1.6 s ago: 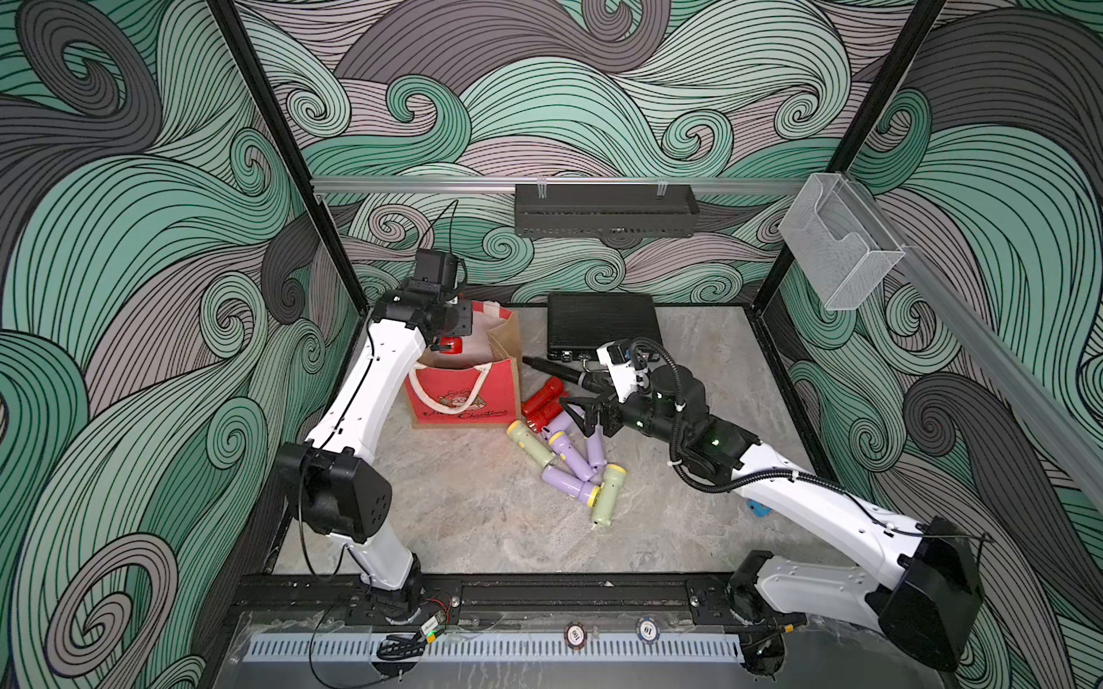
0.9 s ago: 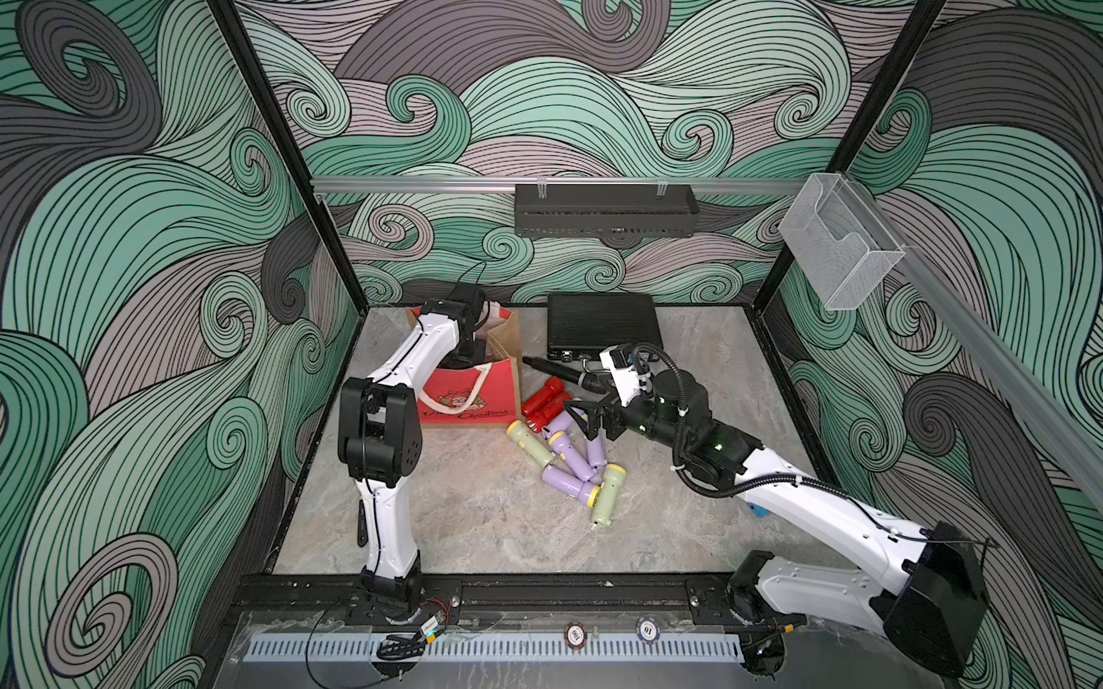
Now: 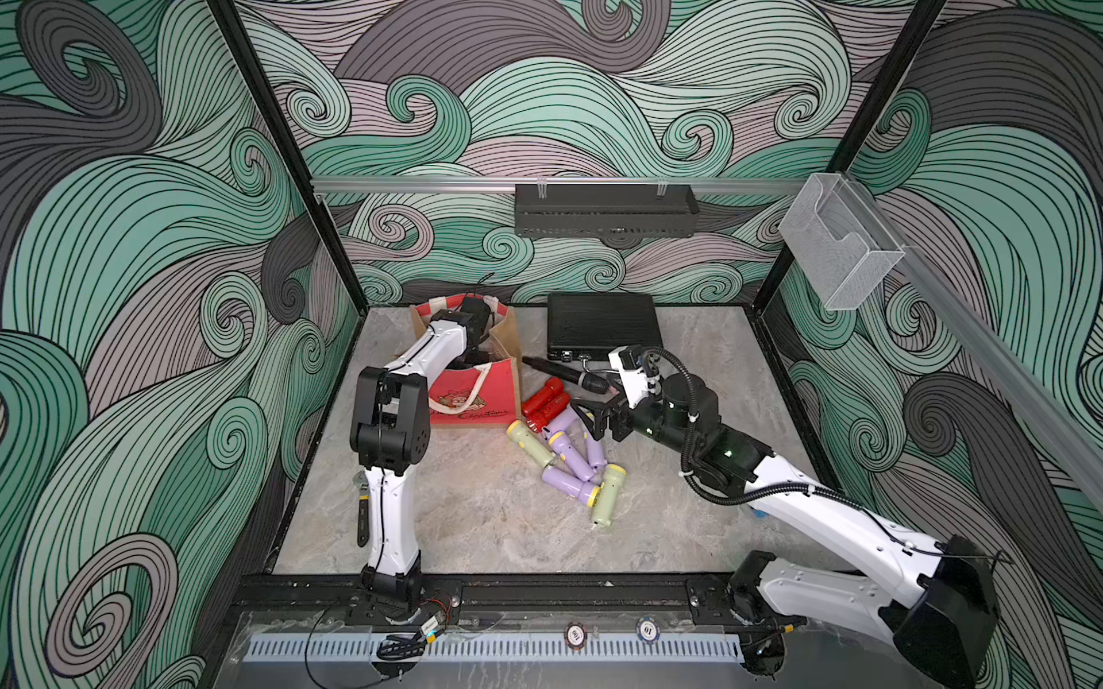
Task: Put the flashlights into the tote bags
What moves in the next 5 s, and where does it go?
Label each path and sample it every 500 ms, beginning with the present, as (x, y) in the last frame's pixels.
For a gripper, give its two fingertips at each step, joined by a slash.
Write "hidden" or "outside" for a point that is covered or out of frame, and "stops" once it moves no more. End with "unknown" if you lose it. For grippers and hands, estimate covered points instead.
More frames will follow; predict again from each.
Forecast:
green flashlight: (608, 494) (608, 494) (608, 494) (607, 494) (606, 494) (613, 495) (626, 496) (631, 494) (631, 465) (629, 399) (620, 355)
robot's left gripper: (459, 380)/(473, 381) (456, 372)/(473, 372) (438, 341)/(474, 340) (504, 350)/(541, 360) (535, 345)/(569, 359) (537, 345)/(571, 360) (539, 346)/(572, 361) (540, 346)/(574, 362) (547, 349)/(580, 368) (568, 350)/(591, 373) (594, 352)/(607, 378)
robot's right gripper: (572, 402)/(605, 379) (595, 409)/(634, 392) (609, 468)/(650, 459) (600, 481)/(640, 476) (598, 482)/(626, 479) (599, 480)/(622, 477) (614, 482)/(635, 479) (619, 482)/(639, 479) (619, 454)/(638, 450) (622, 377)/(639, 370) (610, 338)/(623, 329)

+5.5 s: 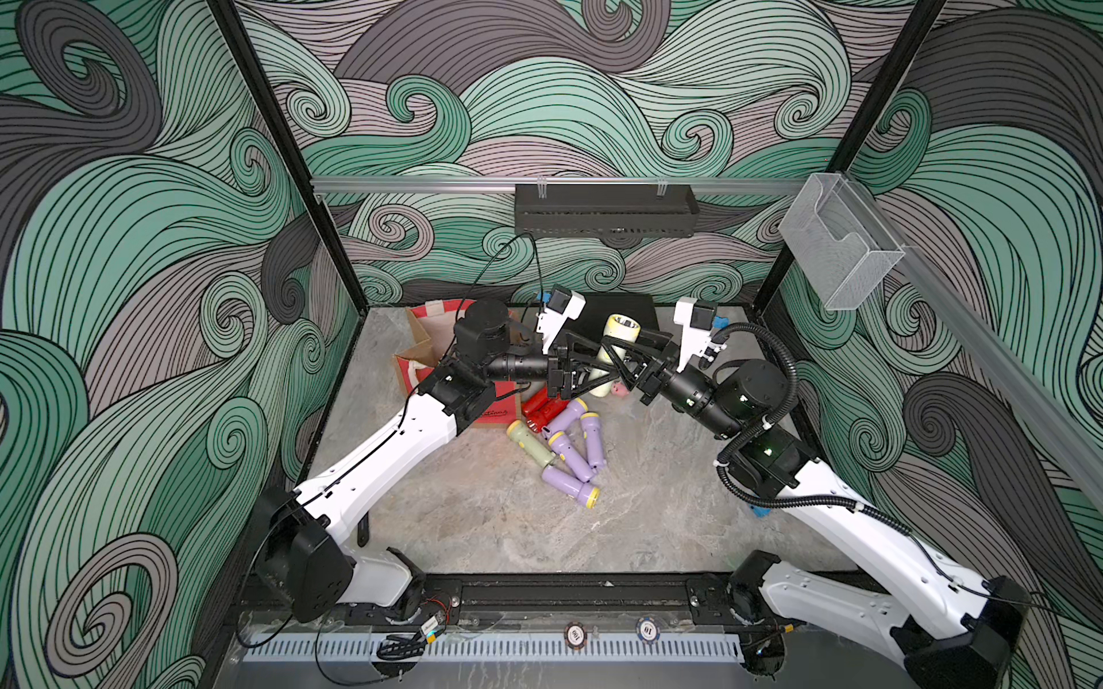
green flashlight: (614, 353) (611, 353) (604, 351) (528, 315) (472, 308) hidden hidden hidden hidden hidden hidden
robot's left gripper: (611, 355)/(618, 373) (616, 360)/(620, 370) (606, 355)/(613, 365) (518, 306)/(534, 309) (462, 317)/(478, 317) (458, 337)/(474, 337) (460, 370)/(475, 371) (460, 380)/(475, 381) (460, 379)/(475, 379) (445, 345)/(473, 345) (474, 347)/(509, 346)
robot's right gripper: (605, 338)/(616, 328) (602, 338)/(614, 328) (599, 342)/(617, 330) (600, 365)/(633, 349) (585, 384)/(621, 369) (583, 389)/(619, 373) (582, 389)/(618, 373) (582, 389)/(618, 373) (584, 388)/(620, 372) (585, 394)/(621, 378) (579, 420)/(616, 410)

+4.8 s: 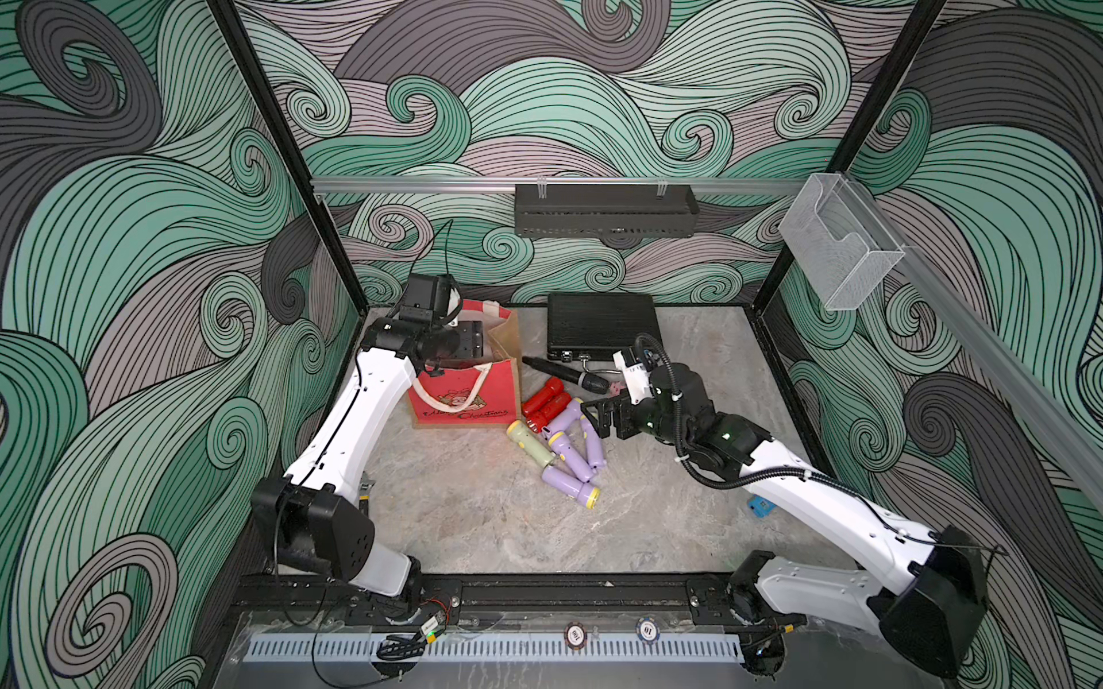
purple flashlight: (593, 439) (593, 439) (595, 439) (596, 439) (605, 441) (608, 414) (607, 381) (607, 370) (609, 369) (574, 345) (519, 310)
robot's left gripper: (447, 341)/(483, 340) (507, 355)/(542, 356) (536, 354)/(565, 359) (543, 354)/(571, 361) (540, 352)/(569, 359) (556, 349)/(578, 358) (586, 355)/(603, 370) (609, 357)/(619, 366) (614, 361)/(620, 367) (606, 359)/(614, 365) (516, 304)/(532, 306)
robot's right gripper: (582, 407)/(619, 394) (578, 437)/(615, 428) (582, 454)/(614, 448) (588, 451)/(609, 447) (599, 454)/(613, 450) (600, 413)/(612, 407) (593, 387)/(603, 377) (592, 388)/(602, 379) (597, 384)/(607, 376) (590, 393)/(609, 378) (586, 401)/(616, 379)

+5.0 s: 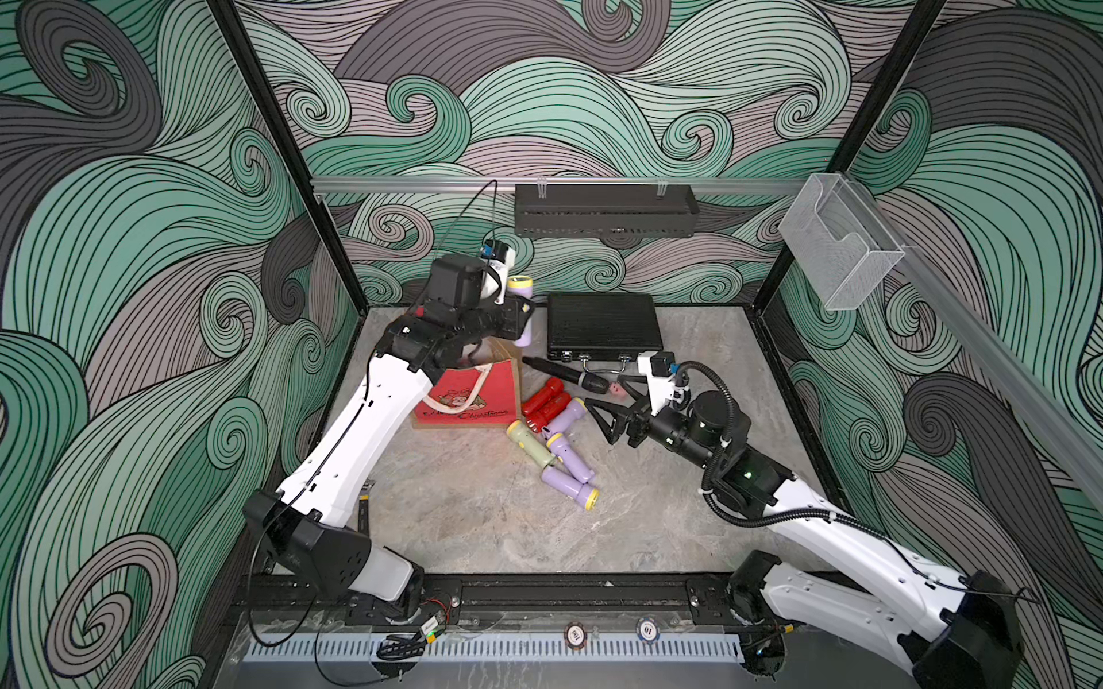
purple flashlight: (519, 310) (460, 320) (467, 334) hidden hidden hidden hidden hidden hidden hidden hidden
robot's left gripper: (515, 304)/(532, 306) (451, 319)/(468, 320) (457, 347)/(473, 348) (461, 368)/(476, 369) (462, 373)/(477, 374) (458, 363)/(476, 364) (453, 342)/(478, 342) (473, 331)/(511, 334) (512, 324)/(546, 331) stops
robot's right gripper: (586, 401)/(616, 379) (581, 403)/(612, 383) (582, 404)/(615, 384) (582, 404)/(615, 384) (586, 402)/(619, 382) (589, 409)/(623, 389) (593, 438)/(627, 421) (579, 473)/(611, 457) (567, 467)/(596, 453) (565, 470)/(588, 459) (573, 471)/(586, 464)

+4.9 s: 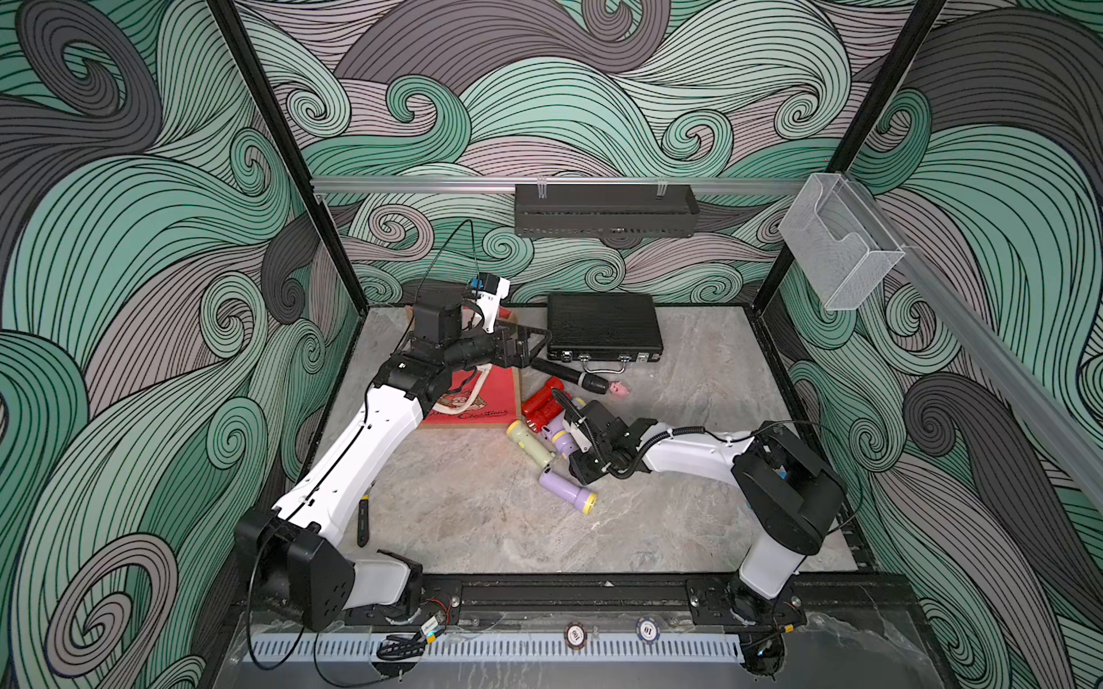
purple flashlight: (574, 455) (586, 453) (602, 395) (606, 369) (605, 360) (604, 360) (558, 342) (490, 327) (467, 328) hidden hidden
robot's left gripper: (518, 327)/(550, 335) (517, 325)/(550, 334) (549, 334)/(572, 348) (591, 354)/(607, 374) (613, 359)/(622, 368) (617, 358)/(623, 366) (571, 335)/(583, 338) (480, 327)/(496, 327) (449, 332)/(466, 332) (457, 354)/(472, 354) (461, 376)/(476, 376)
robot's right gripper: (572, 471)/(586, 464) (583, 471)/(596, 463) (593, 408)/(606, 400) (594, 378)/(606, 369) (591, 380)/(602, 371) (591, 379)/(602, 371) (582, 394)/(614, 373) stops

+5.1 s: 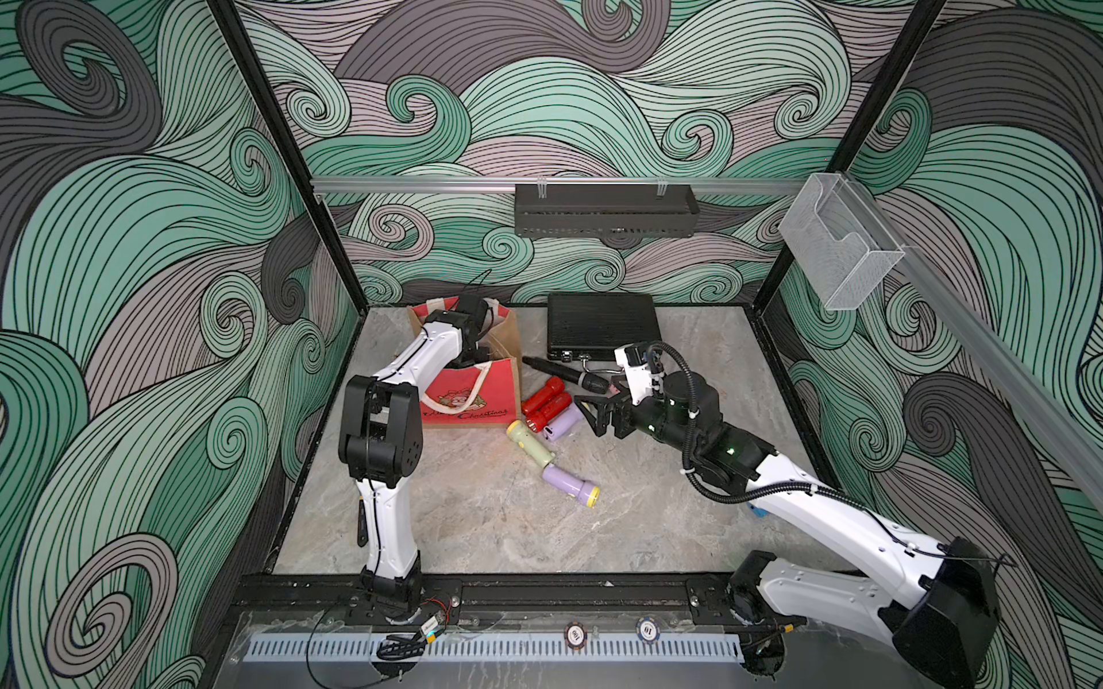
purple flashlight: (572, 486) (572, 486) (572, 486) (572, 486) (572, 486) (571, 486) (570, 484) (570, 482) (575, 480) (592, 450) (607, 429)
robot's left gripper: (461, 376)/(475, 376) (464, 382)/(478, 381) (463, 382)/(478, 381) (449, 365)/(479, 363) (435, 349)/(480, 346) (473, 338)/(511, 336) (490, 330)/(523, 327) (491, 330)/(523, 327) (490, 330)/(522, 327) (500, 322)/(528, 319) (524, 320)/(544, 321)
robot's right gripper: (576, 399)/(611, 380) (576, 399)/(611, 379) (580, 400)/(615, 380) (585, 419)/(620, 401) (575, 471)/(606, 453) (568, 502)/(597, 481) (574, 507)/(600, 486) (579, 505)/(598, 489) (582, 504)/(597, 490) (594, 472)/(610, 460) (612, 423)/(629, 415)

